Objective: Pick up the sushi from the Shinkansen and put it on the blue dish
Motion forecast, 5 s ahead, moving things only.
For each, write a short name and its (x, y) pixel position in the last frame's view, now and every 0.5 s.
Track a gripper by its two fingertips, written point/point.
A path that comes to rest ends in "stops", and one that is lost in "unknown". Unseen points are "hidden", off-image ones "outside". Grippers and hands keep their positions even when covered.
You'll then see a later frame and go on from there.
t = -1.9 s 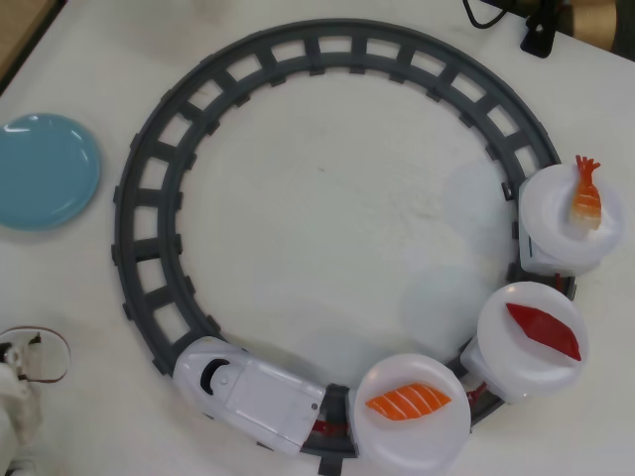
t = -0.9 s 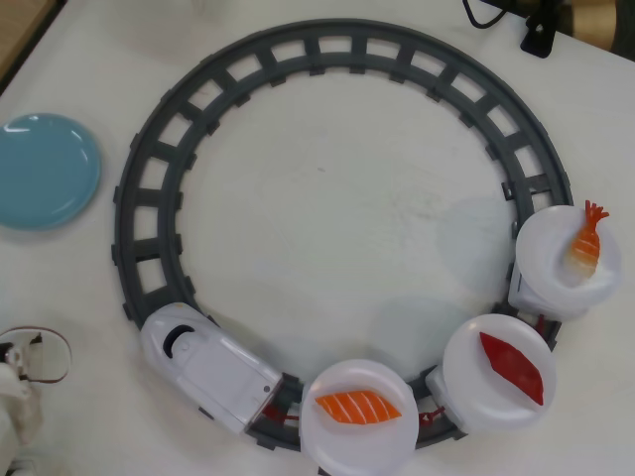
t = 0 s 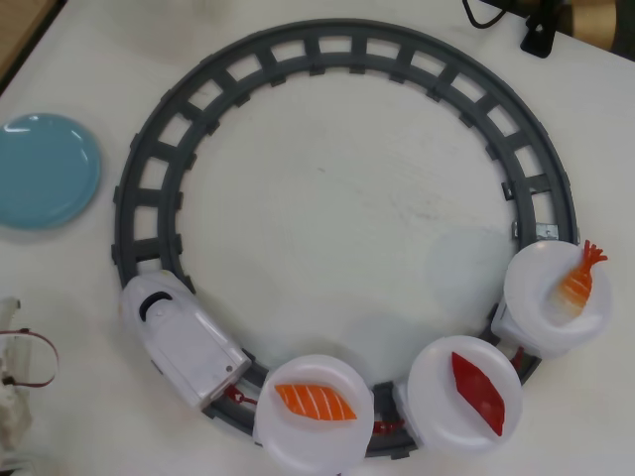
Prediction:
red tuna sushi: (478, 393) (456, 403) (432, 411) (407, 418) (381, 422) (354, 423) (328, 420) (304, 414) (279, 407) hidden hidden
orange salmon sushi: (316, 403) (292, 396) (269, 386) (247, 376) (227, 363) (209, 349) (193, 332) (179, 314) (165, 295) (155, 276) (147, 255)
shrimp sushi: (577, 283) (569, 304) (557, 325) (545, 346) (529, 364) (512, 381) (491, 396) (468, 407) (445, 417) (419, 425) (393, 430)
white toy Shinkansen engine: (185, 339) (172, 319) (163, 299) (155, 278) (148, 257) (142, 235) (140, 214) (142, 196) (143, 177) (148, 158) (154, 140)
train car with white plate: (314, 415) (290, 409) (267, 399) (244, 389) (223, 377) (205, 362) (188, 346) (174, 326) (159, 306) (149, 287) (141, 266)
train car with white plate: (462, 394) (441, 403) (417, 409) (393, 416) (368, 418) (342, 418) (317, 414) (294, 407) (271, 400) hidden hidden
train car with white plate: (556, 297) (547, 317) (534, 334) (520, 352) (504, 368) (486, 381) (466, 393) (443, 402) (420, 411) (396, 416) (371, 418)
white robot gripper: outside outside outside outside (32, 302)/(27, 260) (104, 326)/(91, 281) (172, 354)/(137, 313) (211, 388)/(174, 344) (251, 422)/(212, 374) (262, 421)/(222, 376) (246, 396)/(216, 367)

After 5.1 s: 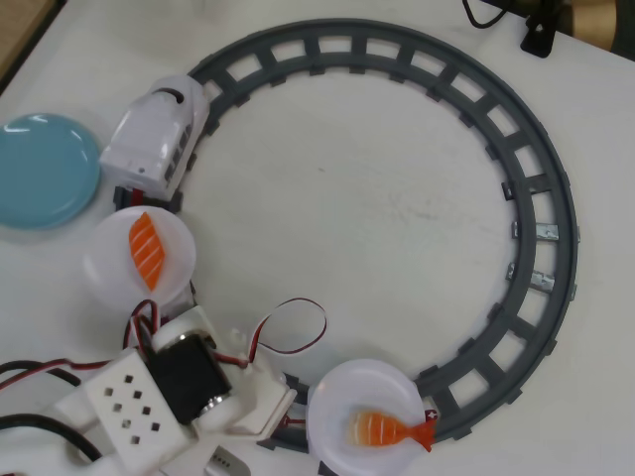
red tuna sushi: hidden hidden (139, 297) (71, 270) (5, 244) hidden (7, 173) (13, 164) stops
orange salmon sushi: (146, 251) (142, 231) (140, 210) (141, 189) (143, 169) (148, 149) (155, 131) (164, 113) (175, 97) (187, 81) (200, 66)
shrimp sushi: (388, 430) (362, 432) (335, 430) (308, 425) (280, 417) (255, 408) (231, 396) (209, 381) (189, 365) (170, 346) (154, 325)
white toy Shinkansen engine: (156, 137) (165, 121) (176, 105) (189, 92) (203, 80) (219, 68) (236, 58) (254, 49) (273, 41) (293, 36) (313, 31)
train car with white plate: (139, 262) (135, 241) (134, 220) (134, 200) (136, 180) (140, 161) (148, 143) (158, 125) (169, 108) (182, 92) (196, 78)
train car with white plate: hidden (206, 362) (189, 346) (173, 328) (159, 307) (149, 288) (142, 267) (137, 246) (134, 225) (134, 204) (136, 183)
train car with white plate: (366, 418) (341, 418) (318, 415) (293, 409) (269, 400) (248, 390) (227, 378) (207, 363) (189, 347) (174, 329) (161, 310)
white robot gripper: (242, 391)/(214, 366) (218, 373)/(195, 355) (171, 324)/(146, 309) (85, 275)/(58, 264) (19, 248)/(0, 238) outside (15, 182)/(1, 160) (19, 176)/(2, 151) outside (8, 312)/(0, 274) (7, 344)/(1, 310)

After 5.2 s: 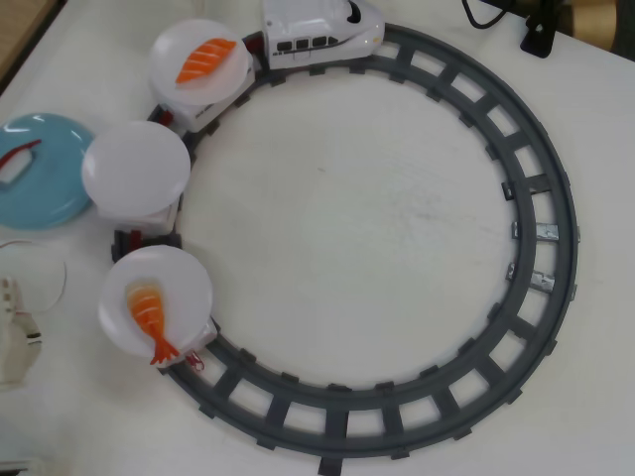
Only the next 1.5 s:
orange salmon sushi: (205, 60) (222, 47) (239, 36) (256, 27)
shrimp sushi: (149, 316) (136, 293) (128, 269) (122, 247)
white toy Shinkansen engine: (320, 30) (341, 28) (360, 29) (379, 31)
train car with white plate: (202, 72) (219, 58) (236, 47) (254, 37)
train car with white plate: (137, 176) (142, 155) (151, 137) (161, 120)
train car with white plate: (156, 302) (146, 281) (138, 260) (134, 239)
white robot gripper: (7, 365)/(1, 334) (18, 380)/(13, 353) (21, 411)/(16, 387) (22, 431)/(17, 409)

